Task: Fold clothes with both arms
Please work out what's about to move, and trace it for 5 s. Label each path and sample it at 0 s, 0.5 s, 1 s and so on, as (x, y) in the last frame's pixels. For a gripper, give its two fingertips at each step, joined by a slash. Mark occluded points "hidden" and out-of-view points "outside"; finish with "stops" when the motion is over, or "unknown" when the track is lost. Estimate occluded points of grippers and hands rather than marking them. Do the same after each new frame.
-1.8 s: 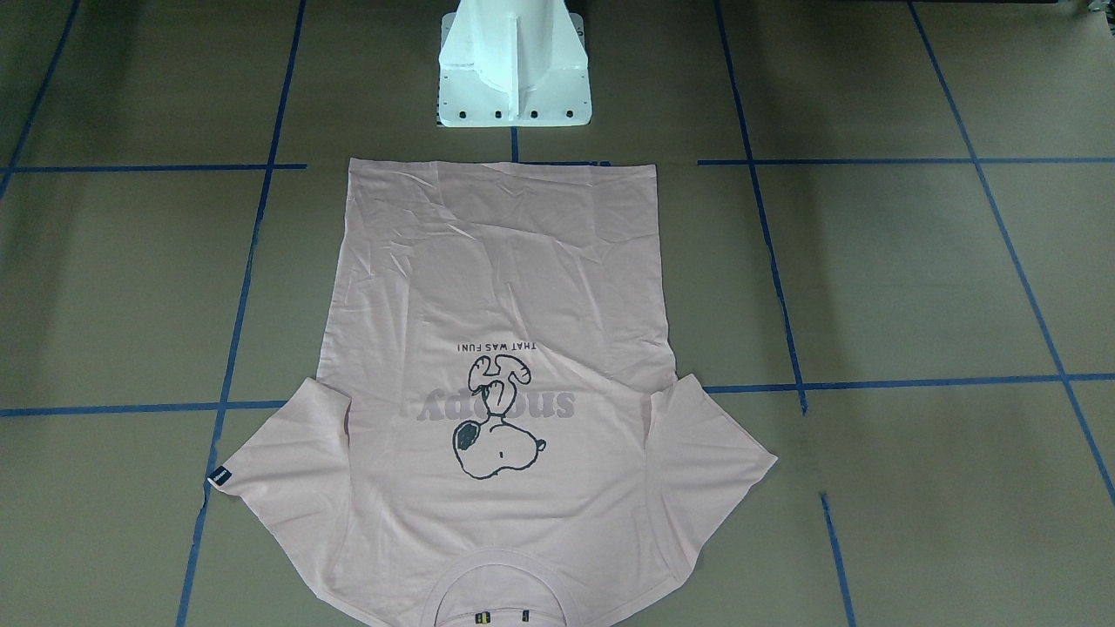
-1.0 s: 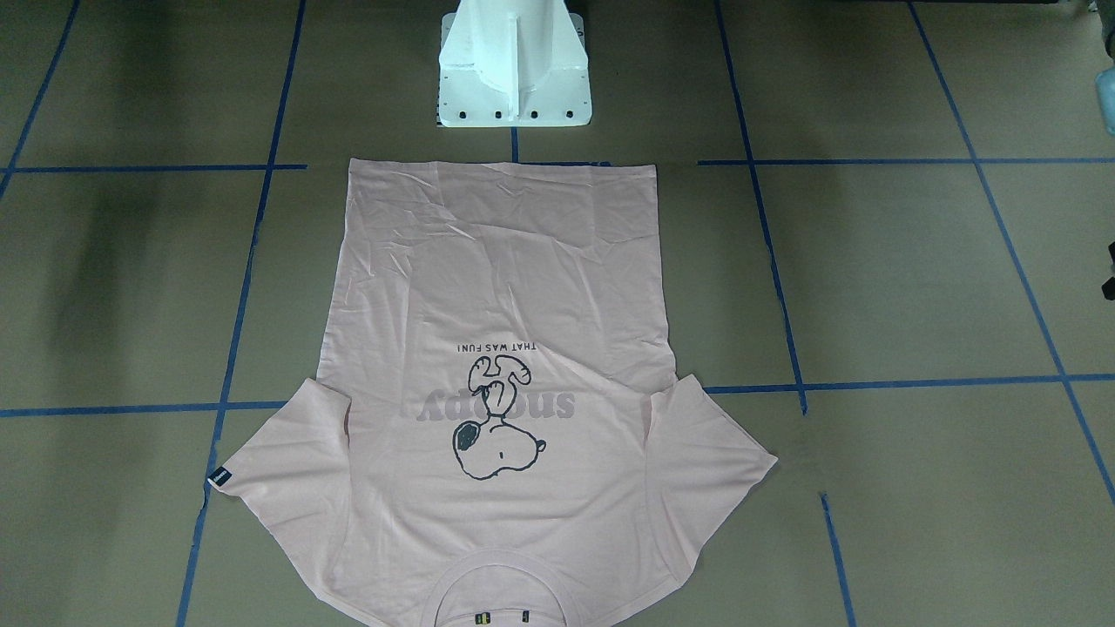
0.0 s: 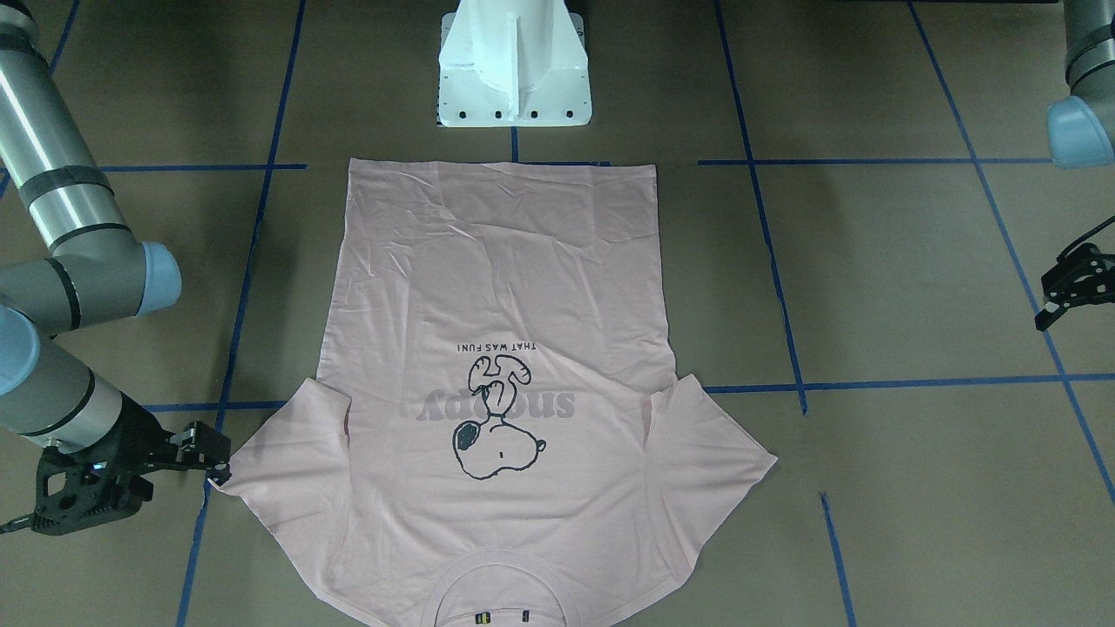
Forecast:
robot's left gripper: outside/(1042, 328) outside/(1041, 328) outside/(1041, 327) outside/(1041, 327) outside/(1041, 326) outside/(1042, 325) outside/(1042, 325) outside/(1040, 326) (1045, 370)/(971, 346) (855, 401)/(789, 397) (811, 445)/(748, 447)
robot's right gripper: (223, 474)/(151, 493) (254, 477)/(186, 497) (258, 472)/(189, 490) (249, 477)/(203, 488) (240, 486)/(237, 486) (287, 478)/(286, 478) (408, 462)/(406, 463) (455, 467)/(435, 473) (476, 442)/(411, 456) (416, 380)/(342, 383) (358, 370)/(282, 375)

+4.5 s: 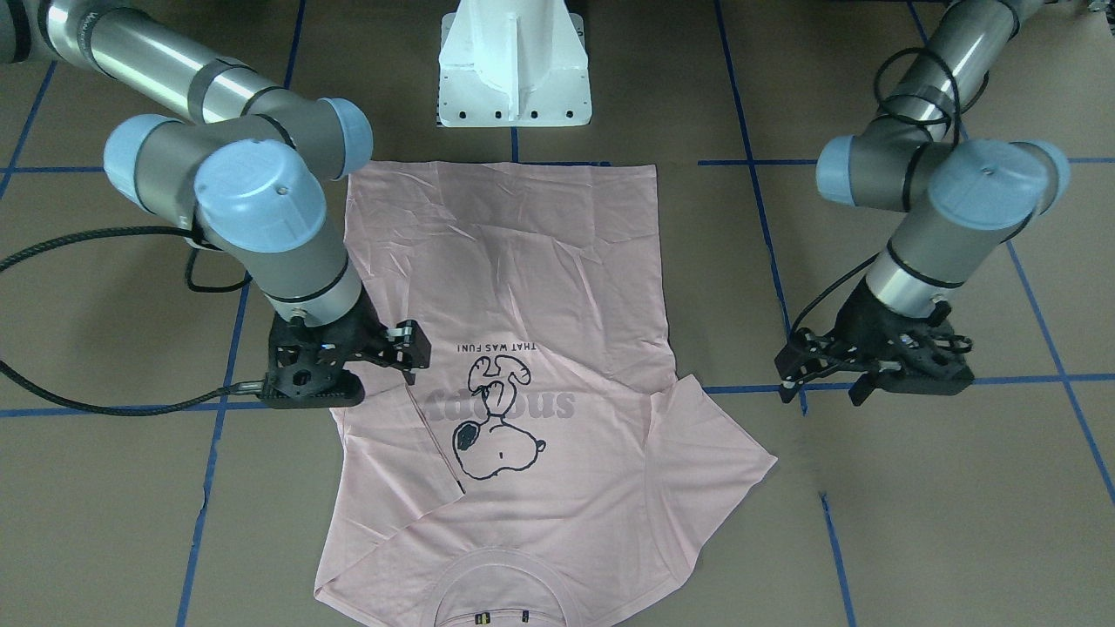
robot's left gripper: (851, 403)/(785, 399) (811, 447)/(747, 449) (792, 456)/(736, 457) (778, 459)/(741, 460) (752, 465)/(751, 465) (707, 462)/(706, 462) (596, 450)/(594, 450) (585, 440)/(564, 443) (593, 401)/(532, 405) (643, 304)/(579, 300) (690, 244)/(623, 238)
robot's right gripper: (411, 378)/(337, 381) (357, 370)/(280, 375) (349, 371)/(273, 377) (349, 372)/(273, 377) (348, 372)/(272, 377) (341, 374)/(266, 378) (335, 374)/(260, 378) (331, 378)/(258, 385) (341, 370)/(269, 378) (365, 308)/(299, 310) (353, 246)/(296, 238)

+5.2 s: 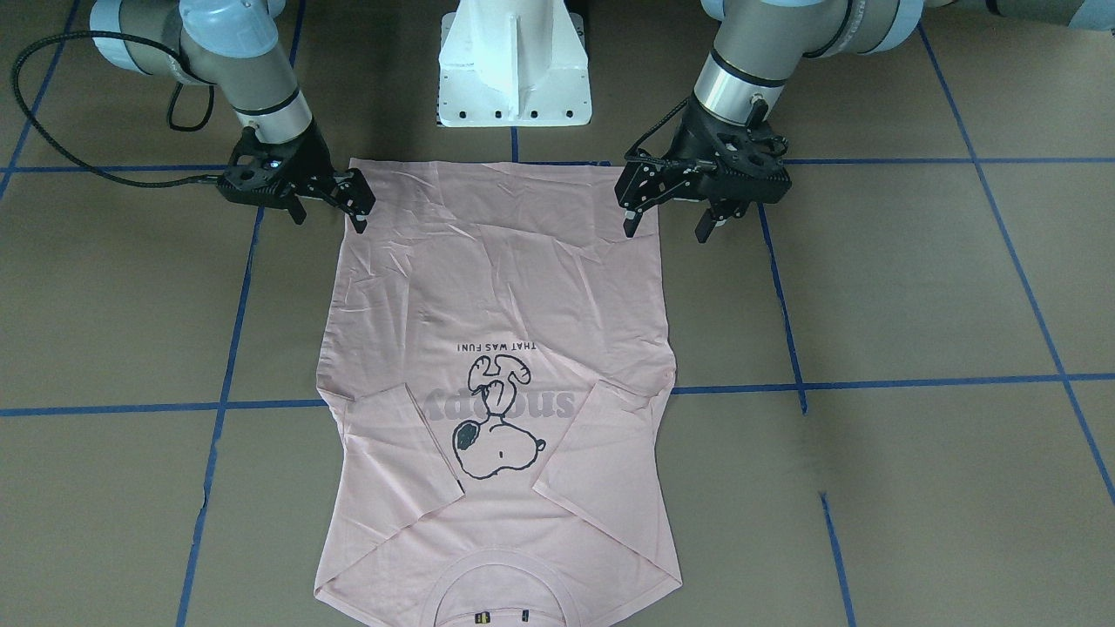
robot's left gripper: (695, 240)/(629, 234) (689, 226)/(622, 217) (685, 222)/(617, 212) (684, 221)/(616, 210) (684, 221)/(616, 209) (685, 221)/(617, 210) (685, 221)/(618, 210) (692, 218)/(628, 214) (679, 192)/(627, 203) (667, 167)/(620, 182) (665, 162)/(621, 180)
robot's right gripper: (360, 231)/(304, 223) (393, 186)/(340, 181) (400, 173)/(349, 167) (385, 174)/(334, 166) (381, 172)/(337, 166) (372, 172)/(349, 168) (363, 168)/(362, 168) stops

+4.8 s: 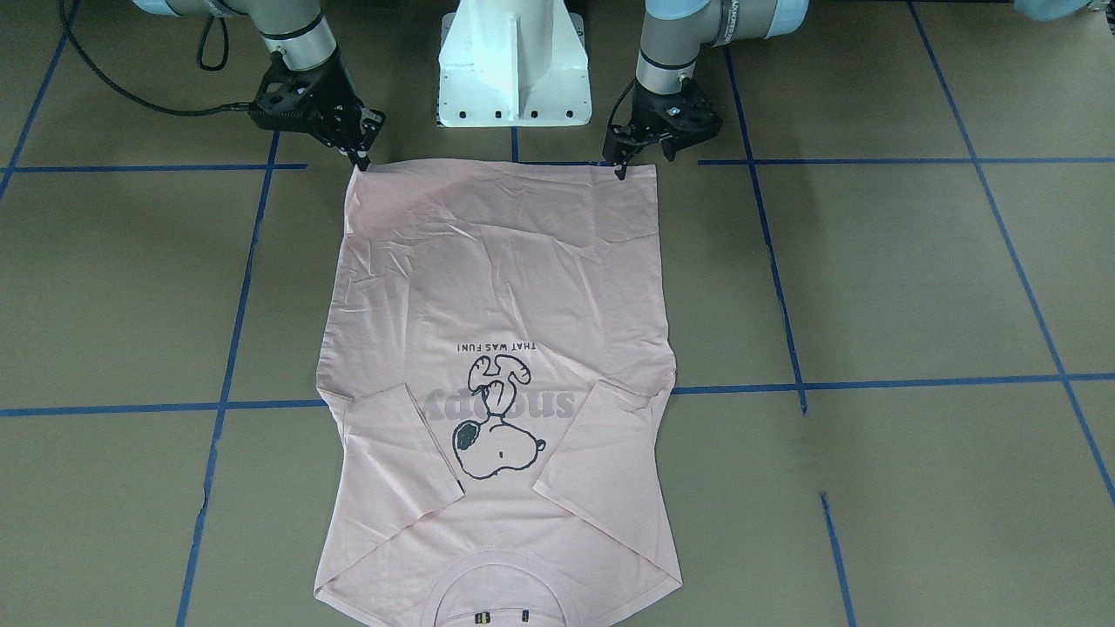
pink Snoopy T-shirt: (500, 404) (500, 404) (500, 404) (500, 404) (500, 403) (500, 399) (504, 339) (507, 319) (509, 317) (512, 322) (517, 350)
robot's left gripper: (665, 162)/(620, 179) (666, 164)/(622, 181) (664, 166)/(625, 182) (659, 169)/(629, 182) (641, 174)/(640, 175) (638, 165)/(637, 165) (641, 102)/(640, 102) (639, 34)/(638, 34) (647, 55)/(647, 55) (683, 133)/(682, 134) (692, 236)/(690, 236)
robot's right gripper: (364, 168)/(363, 168) (364, 168)/(363, 168) (363, 168)/(363, 168) (363, 168)/(362, 168) (363, 167)/(362, 167) (362, 161)/(361, 161) (346, 114)/(345, 114) (336, 46)/(335, 46) (342, 74)/(341, 74) (332, 182)/(330, 182) (337, 294)/(335, 294)

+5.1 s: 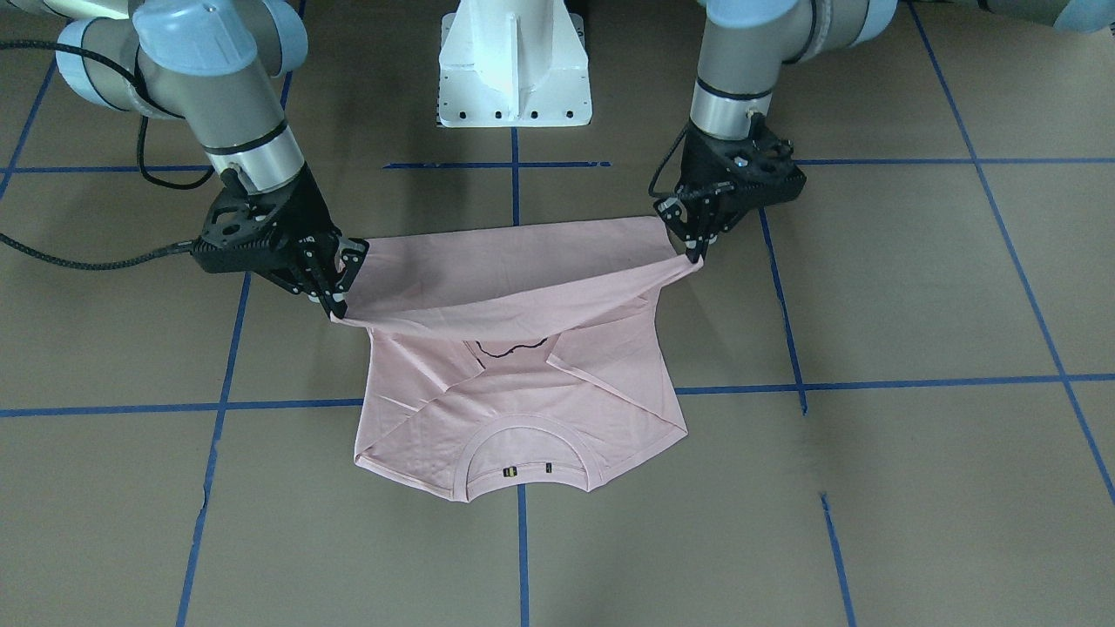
robot's left gripper: (694, 256)/(693, 256) (725, 366)/(724, 367) (725, 397)/(724, 397) (712, 400)/(711, 400) (721, 396)/(693, 403) (733, 382)/(673, 397) (712, 352)/(652, 365) (696, 333)/(637, 347) stops
robot's right gripper: (340, 310)/(338, 310) (334, 403)/(332, 403) (334, 458)/(332, 458) (347, 464)/(345, 464) (347, 462)/(330, 462) (374, 425)/(305, 426) (364, 320)/(299, 316) (365, 284)/(306, 278) (377, 277)/(319, 272) (378, 280)/(321, 276) (378, 285)/(325, 281)

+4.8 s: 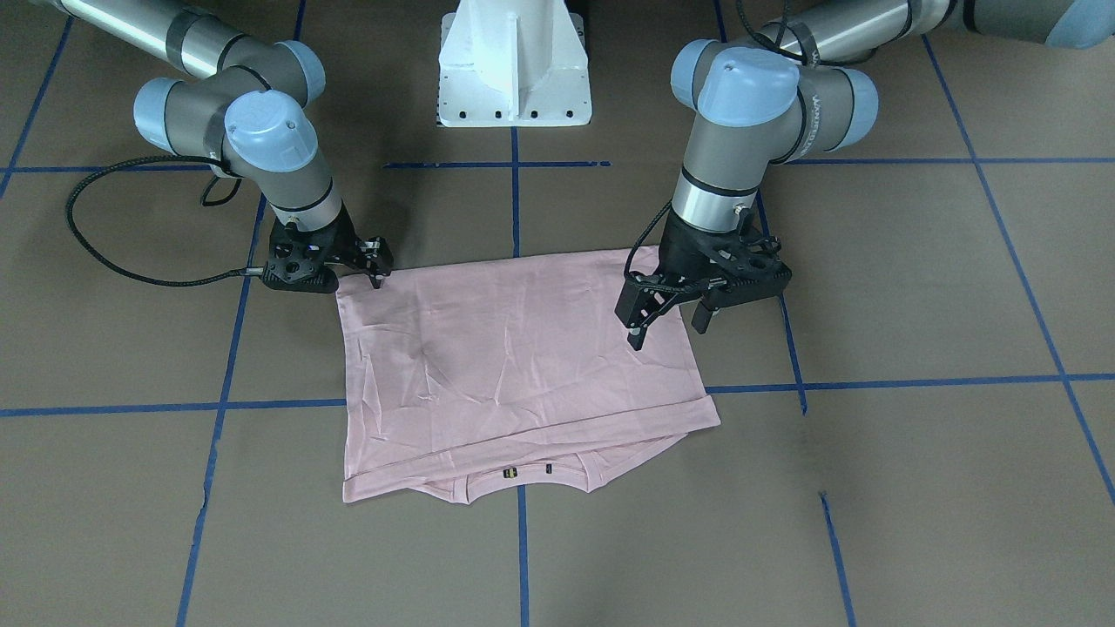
pink Snoopy T-shirt: (519, 367) (508, 360) (497, 352) (486, 345) (455, 301) (425, 260) stops
robot's left gripper: (695, 333)/(636, 347) (696, 333)/(636, 347) (694, 331)/(634, 344) (692, 325)/(631, 338) (693, 325)/(632, 337) (681, 314)/(621, 325) (633, 247)/(582, 268) (621, 213)/(579, 240) (619, 207)/(583, 231) (617, 214)/(588, 233) (605, 227)/(604, 228)
robot's right gripper: (377, 284)/(322, 280) (364, 287)/(344, 286) (353, 286)/(352, 286) (330, 242)/(328, 242) (328, 147)/(327, 147) (362, 104)/(334, 103) (382, 126)/(327, 126) (374, 146)/(317, 148) stops

